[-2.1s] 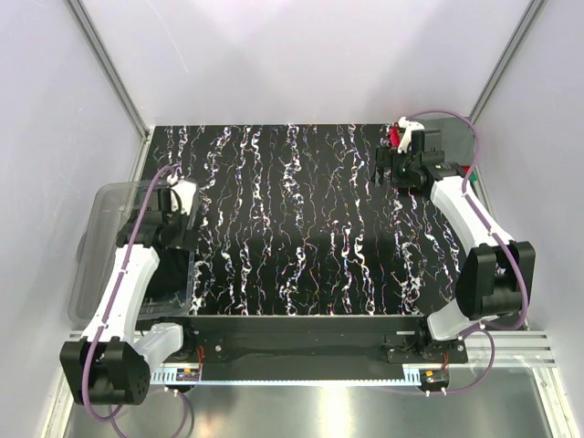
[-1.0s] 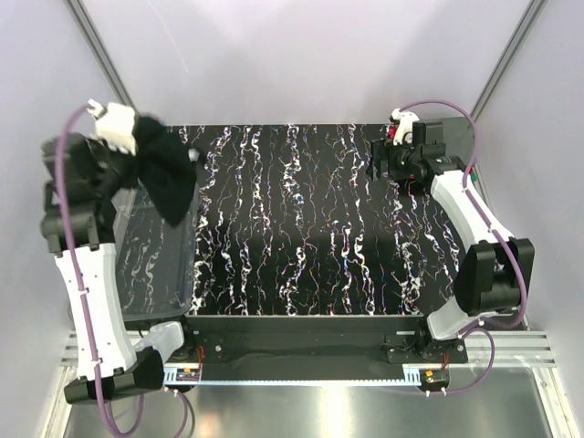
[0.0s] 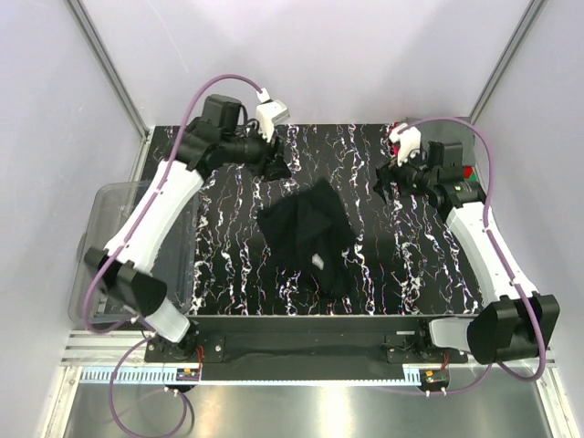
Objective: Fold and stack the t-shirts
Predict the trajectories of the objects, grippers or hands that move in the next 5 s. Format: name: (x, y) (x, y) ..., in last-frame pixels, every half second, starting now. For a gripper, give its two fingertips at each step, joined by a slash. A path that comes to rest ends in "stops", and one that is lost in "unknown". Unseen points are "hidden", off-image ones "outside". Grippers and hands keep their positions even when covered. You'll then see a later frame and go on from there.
black t-shirt: (308, 235) (308, 248) (308, 248) (308, 248) (308, 248) (304, 242) (305, 194) (305, 141) (317, 135) (343, 152) (369, 169)
left gripper: (290, 173)/(270, 180) (243, 160)/(226, 169) (226, 179)/(208, 194) (221, 185)/(203, 200) (218, 186)/(200, 202) (218, 183)/(200, 199) (214, 166)/(199, 184) (222, 170)/(208, 188) (252, 184)/(237, 199) (288, 186)/(275, 198) (324, 188)/(314, 198)
right gripper: (376, 191)/(389, 203) (347, 224)/(359, 230) (318, 238)/(336, 243) (317, 251)/(333, 255) (308, 247)/(317, 251) (296, 208)/(300, 211) (296, 117)/(299, 120) (301, 37)/(305, 40) (320, 28)/(324, 31) (353, 56)/(357, 59) (386, 84)/(390, 86)

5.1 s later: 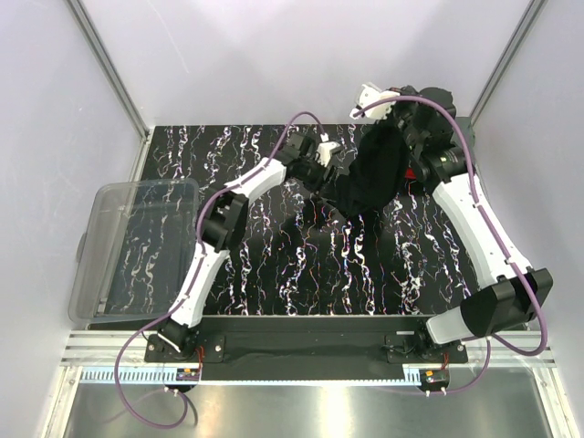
black t-shirt: (376, 173) (376, 175) (375, 177) (357, 183) (323, 194) (293, 208) (288, 211) stops
left gripper: (334, 189)/(324, 198) (333, 191)/(325, 198) (331, 193)/(326, 197) (309, 203)/(305, 206) (268, 221)/(263, 223) (252, 208)/(241, 215) (242, 179)/(232, 185) (234, 176)/(225, 181) (229, 178)/(219, 180) (224, 179)/(214, 178) (221, 180)/(215, 180)
right gripper: (395, 91)/(399, 94) (394, 96)/(398, 98) (394, 101)/(397, 103) (389, 125)/(393, 127) (382, 168)/(385, 171) (379, 184)/(382, 187) stops

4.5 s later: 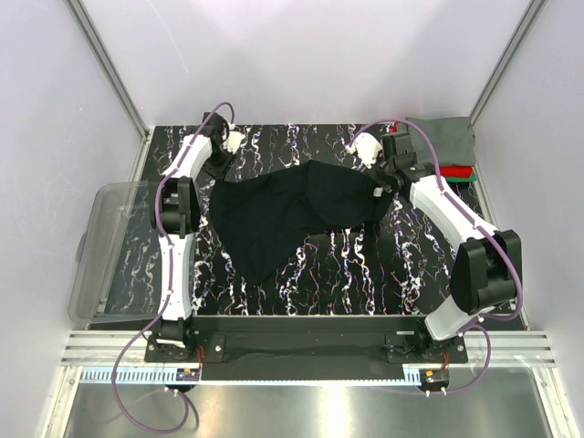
black t-shirt: (288, 211) (288, 211) (288, 212) (289, 226) (290, 240) (291, 249) (293, 248) (294, 248) (298, 243) (304, 232) (306, 218)
left gripper: (224, 179)/(214, 178) (221, 180)/(215, 180) (219, 182)/(216, 182) (222, 179)/(218, 179) (225, 175)/(221, 175) (227, 173)/(224, 173) (230, 174)/(227, 174) (232, 174)/(228, 174) (232, 173)/(228, 173) (234, 174)/(231, 174) (238, 174)/(234, 174)
right gripper: (378, 183)/(381, 186) (378, 183)/(381, 186) (379, 181)/(382, 184) (390, 186)/(393, 188) (401, 191)/(404, 192) (400, 208)/(404, 211) (379, 245)/(383, 256) (363, 257)/(367, 268) (352, 205)/(356, 210) (353, 162)/(357, 164) (367, 154)/(372, 160)

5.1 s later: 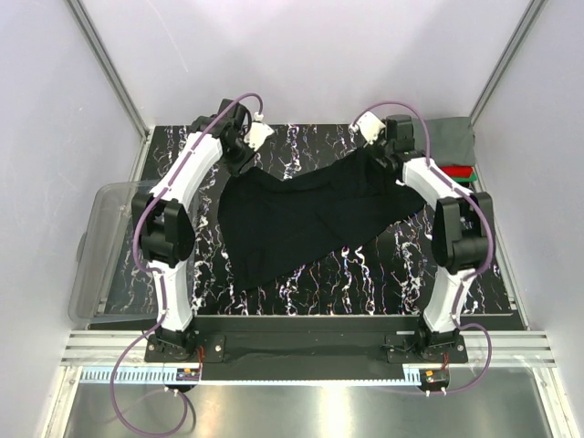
left gripper: (239, 174)/(235, 174) (241, 175)/(238, 175) (243, 175)/(239, 175) (239, 168)/(235, 168) (235, 161)/(231, 161) (236, 163)/(232, 163) (237, 164)/(233, 164) (238, 164)/(234, 164) stops
right gripper: (371, 154)/(377, 161) (364, 166)/(375, 179) (363, 172)/(376, 189) (369, 164)/(380, 177) (371, 158)/(383, 174) (366, 169)/(374, 191) (364, 174)/(370, 200) (365, 178)/(371, 203) (367, 186)/(374, 210) (374, 195)/(382, 218) (383, 204)/(394, 225)

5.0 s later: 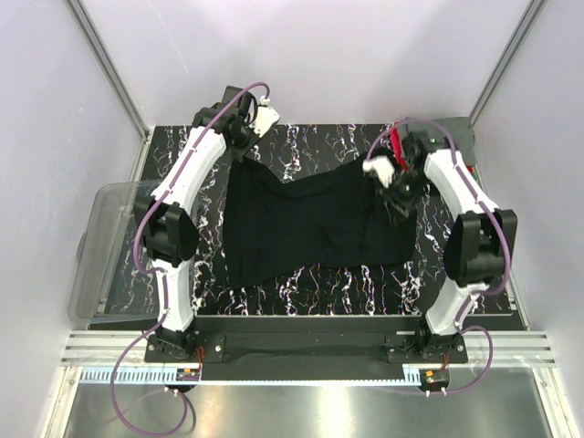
black t-shirt: (316, 221) (316, 221) (316, 221) (316, 221) (316, 221) (316, 221) (308, 199) (297, 171) (329, 194) (320, 207) (318, 208)
left gripper: (241, 161)/(237, 161) (241, 162)/(237, 162) (241, 163)/(238, 163) (243, 163)/(239, 163) (244, 164)/(240, 164) (244, 164)/(241, 164) (228, 136)/(224, 136) (206, 98)/(202, 99) (221, 152)/(217, 153) (244, 176)/(241, 176) (248, 177)/(245, 177)
right gripper: (384, 204)/(395, 225) (368, 164)/(372, 186) (362, 171)/(366, 200) (363, 179)/(369, 207) (365, 182)/(370, 206) (366, 185)/(370, 205) (381, 156)/(385, 168) (399, 117)/(403, 121) (398, 133)/(402, 137) (361, 160)/(371, 171) (365, 160)/(376, 175)

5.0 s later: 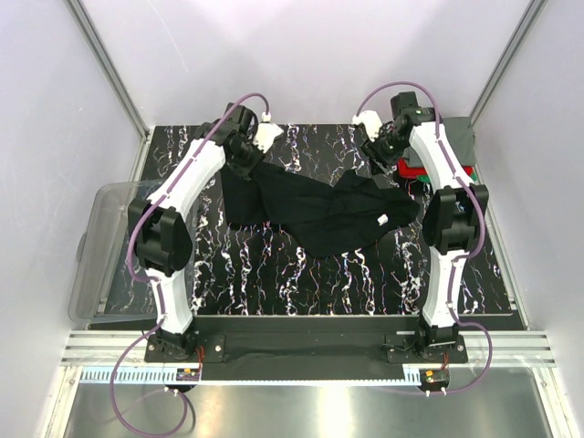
left gripper: (248, 177)/(245, 177) (251, 176)/(247, 176) (252, 177)/(248, 177) (252, 177)/(248, 177) (253, 178)/(249, 178) (255, 179)/(251, 179) (256, 179)/(252, 179) (257, 181)/(253, 181) (258, 182)/(254, 182) (259, 183)/(256, 183) (259, 178)/(255, 178)
right gripper: (366, 160)/(377, 174) (354, 167)/(370, 178) (350, 161)/(367, 172) (360, 143)/(377, 158) (361, 150)/(374, 164) (360, 152)/(372, 166) (359, 154)/(370, 168) (358, 157)/(370, 169) (359, 157)/(369, 169) (361, 159)/(369, 167) (361, 154)/(366, 159)

